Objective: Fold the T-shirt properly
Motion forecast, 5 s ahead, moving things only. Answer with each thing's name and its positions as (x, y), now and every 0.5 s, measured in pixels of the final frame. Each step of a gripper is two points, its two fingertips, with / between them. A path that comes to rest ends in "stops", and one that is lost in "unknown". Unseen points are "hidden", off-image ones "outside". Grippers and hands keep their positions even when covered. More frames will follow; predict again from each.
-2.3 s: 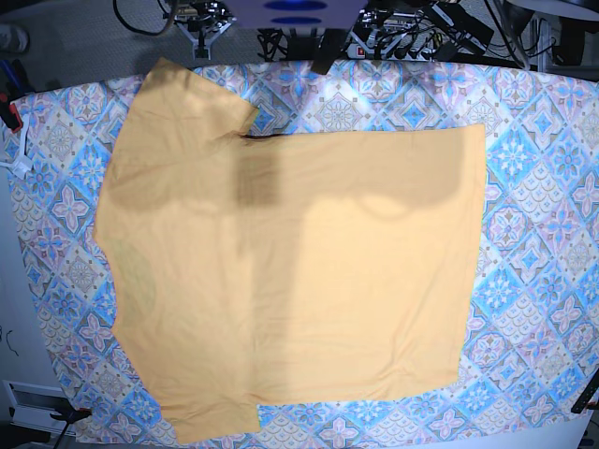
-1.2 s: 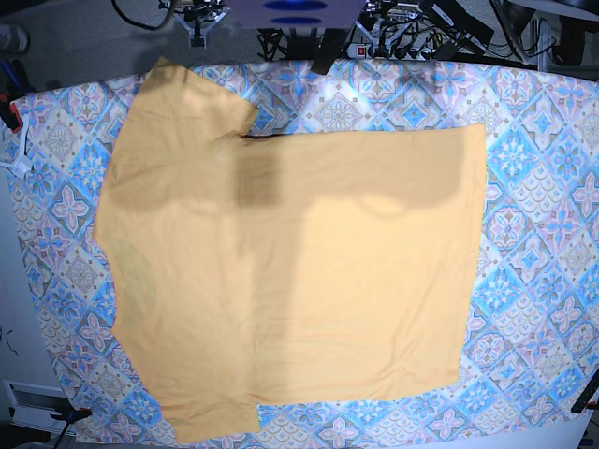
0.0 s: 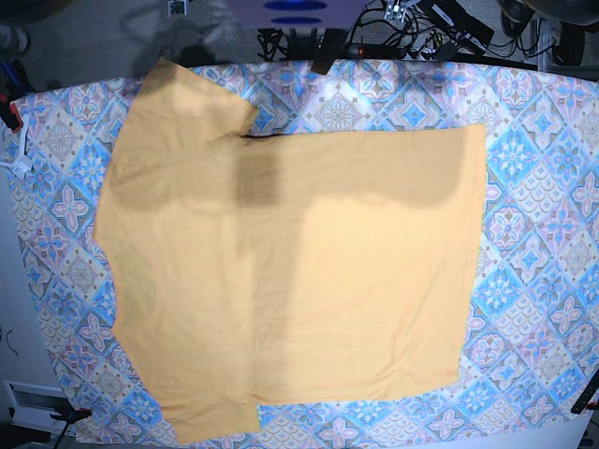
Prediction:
robot's left gripper: (388, 0)/outside (390, 10)/(390, 9) (398, 21)/(397, 21) (394, 33)/(394, 33) (394, 39)/(393, 39) (392, 49)/(391, 49) (397, 61)/(396, 61) (455, 109)/(454, 109) (443, 129)/(430, 116) (443, 127)/(432, 111) (429, 124)/(414, 109)
robot's right gripper: outside outside outside (171, 1)/(170, 1) (168, 12)/(167, 12) (166, 16)/(165, 17) (165, 25)/(164, 26) (162, 52)/(161, 52) (140, 76)/(138, 77) (139, 84)/(137, 85) (139, 87)/(137, 87)

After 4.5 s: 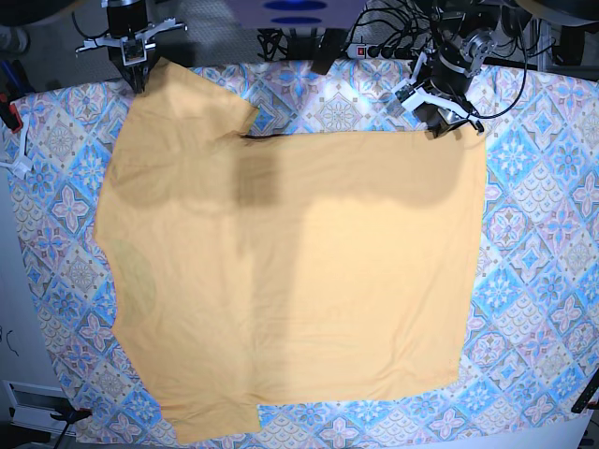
robot's left gripper: (443, 127)/(432, 111) (429, 124)/(414, 109) (448, 137)/(427, 136) (453, 123)/(441, 131) (448, 121)/(440, 132) (459, 120)/(453, 132) (465, 136)/(461, 148) (453, 141)/(453, 142) stops
robot's right gripper: (139, 84)/(137, 85) (139, 87)/(137, 87) (139, 86)/(138, 86) (139, 85)/(137, 86) (139, 85)/(137, 86) (139, 86)/(138, 86) (139, 86)/(137, 86) (137, 93)/(134, 93) (138, 121)/(119, 120) (146, 120)/(126, 116) (155, 99)/(133, 95)

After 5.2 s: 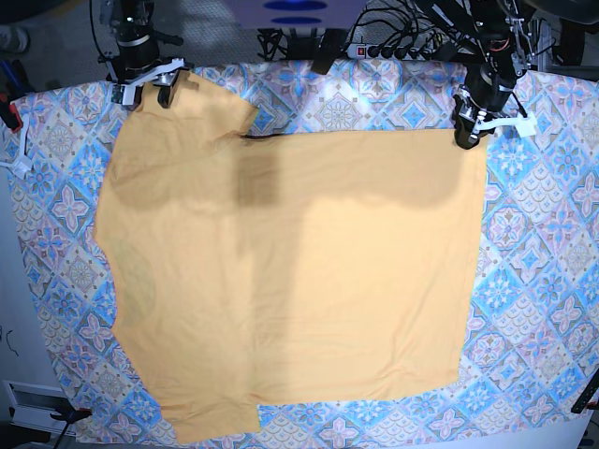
yellow T-shirt: (278, 257) (278, 257) (278, 257) (279, 257) (282, 246) (284, 230) (279, 214) (278, 219) (278, 238) (279, 244) (279, 247)
robot's left gripper: (453, 142)/(453, 142) (453, 142)/(453, 142) (453, 142)/(453, 142) (453, 142)/(453, 142) (466, 132)/(465, 132) (461, 94)/(461, 94) (464, 89)/(463, 89) (474, 97)/(474, 97) (478, 152)/(478, 152) (481, 188)/(481, 188) (467, 209)/(467, 209)
robot's right gripper: (173, 94)/(150, 91) (162, 95)/(140, 91) (171, 92)/(156, 90) (168, 92)/(167, 91) (150, 86)/(149, 86) (141, 62)/(139, 62) (130, 41)/(129, 41) (117, 51)/(116, 51) (115, 120)/(114, 120) (119, 171)/(118, 170) (130, 181)/(129, 181)

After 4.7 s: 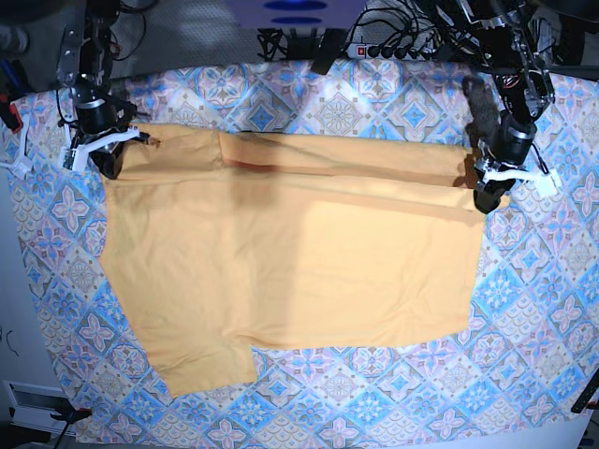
robot's left gripper: (474, 203)/(473, 204) (465, 200)/(465, 201) (471, 202)/(465, 208) (472, 191)/(464, 198) (461, 168)/(452, 175) (453, 139)/(447, 147) (465, 140)/(462, 149) (463, 149)/(460, 158) (462, 140)/(460, 150) (460, 147)/(459, 157) (464, 150)/(464, 160)
robot's right gripper: (122, 167)/(121, 167) (139, 190)/(138, 190) (143, 198)/(136, 196) (144, 192)/(136, 190) (148, 141)/(138, 139) (149, 123)/(139, 121) stops

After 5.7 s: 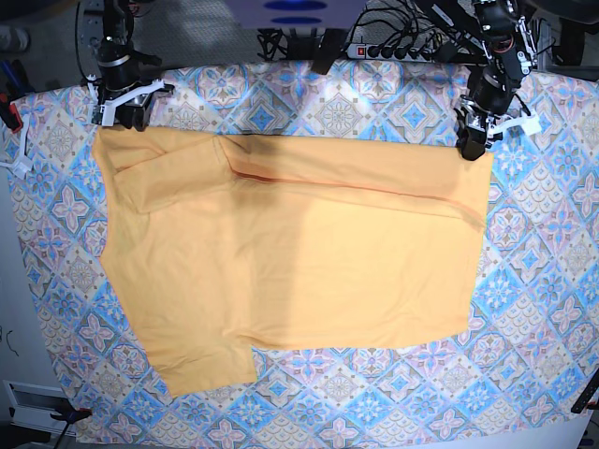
robot's left gripper: (457, 152)/(456, 159) (452, 145)/(451, 151) (458, 145)/(458, 152) (480, 161)/(480, 173) (472, 154)/(472, 167) (470, 159)/(471, 173) (462, 168)/(462, 169) (458, 168)/(458, 169) (458, 168)/(458, 168) (457, 165)/(457, 166) (457, 163)/(457, 164)
robot's right gripper: (150, 119)/(140, 117) (152, 118)/(141, 117) (152, 114)/(142, 112) (156, 113)/(146, 112) (156, 113)/(145, 111) (156, 113)/(145, 112) (150, 114)/(140, 112) (129, 123)/(116, 116) (133, 146)/(125, 137) (130, 134)/(130, 133) (108, 125)/(101, 117)

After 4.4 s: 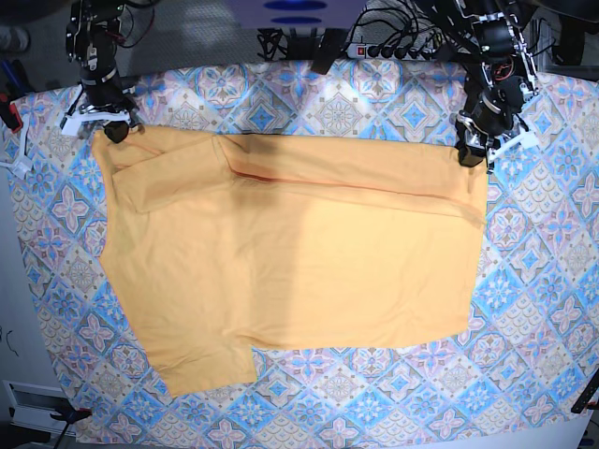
yellow T-shirt: (279, 248) (279, 247) (279, 246) (279, 246) (282, 243) (277, 224) (277, 211) (278, 198) (278, 185) stops
robot's left gripper: (458, 167)/(458, 168) (457, 163)/(457, 164) (457, 163)/(457, 164) (457, 164)/(457, 165) (456, 154)/(456, 155) (459, 134)/(459, 134) (456, 102)/(456, 102) (457, 93)/(457, 94) (457, 81)/(457, 82) (457, 78)/(456, 88) (446, 78)/(445, 90)
robot's right gripper: (131, 133)/(130, 133) (110, 126)/(104, 119) (109, 128)/(103, 119) (115, 136)/(109, 127) (122, 132)/(121, 131) (108, 110)/(107, 109) (103, 92)/(103, 91) (104, 82)/(103, 81) (104, 78)/(103, 77) (101, 81)/(97, 76) (81, 82)/(77, 77)

